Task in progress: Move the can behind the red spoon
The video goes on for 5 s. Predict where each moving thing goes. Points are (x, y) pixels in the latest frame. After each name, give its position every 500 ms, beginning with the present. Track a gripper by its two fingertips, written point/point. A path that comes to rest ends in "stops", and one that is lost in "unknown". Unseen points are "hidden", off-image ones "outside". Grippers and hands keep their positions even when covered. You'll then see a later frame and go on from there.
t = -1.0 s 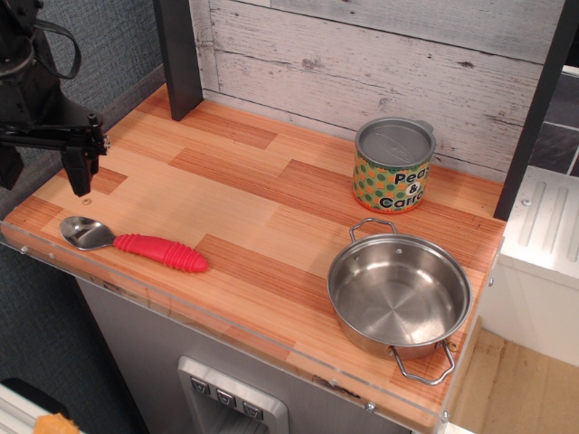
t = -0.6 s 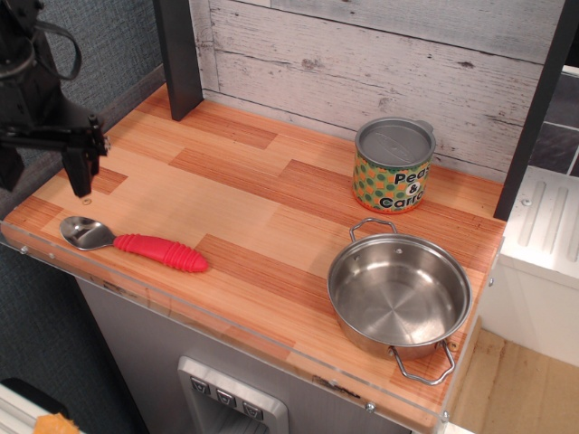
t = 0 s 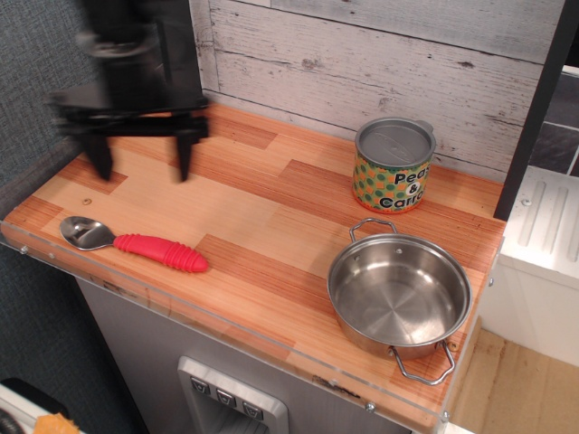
peas and carrots can: (393, 165) (393, 165) (393, 165) (393, 165) (393, 165) (364, 160) (336, 156) (272, 150) (214, 145) (174, 140) (164, 137)
black robot gripper: (107, 179)/(184, 180) (240, 163)/(316, 161) (361, 160)/(432, 154) (419, 176)/(478, 160) (427, 194)/(476, 175) (390, 193)/(433, 171) (354, 193)/(390, 166) (288, 184)/(325, 159) (232, 171)/(267, 146) (192, 166)/(225, 141) (181, 163)/(215, 138)

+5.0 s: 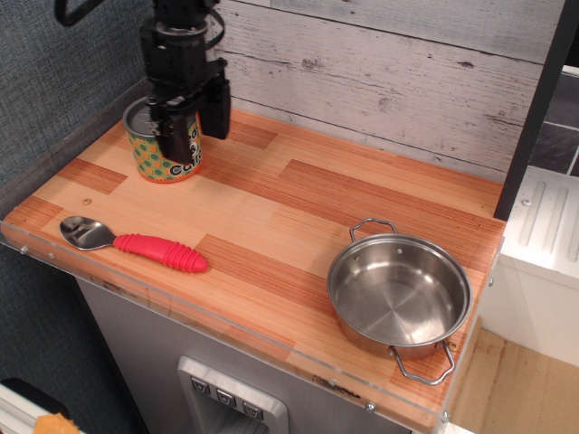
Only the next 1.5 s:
black robot gripper: (181, 163)/(215, 138) (233, 156)/(276, 137) (263, 135)/(324, 131) (241, 147)/(314, 157)

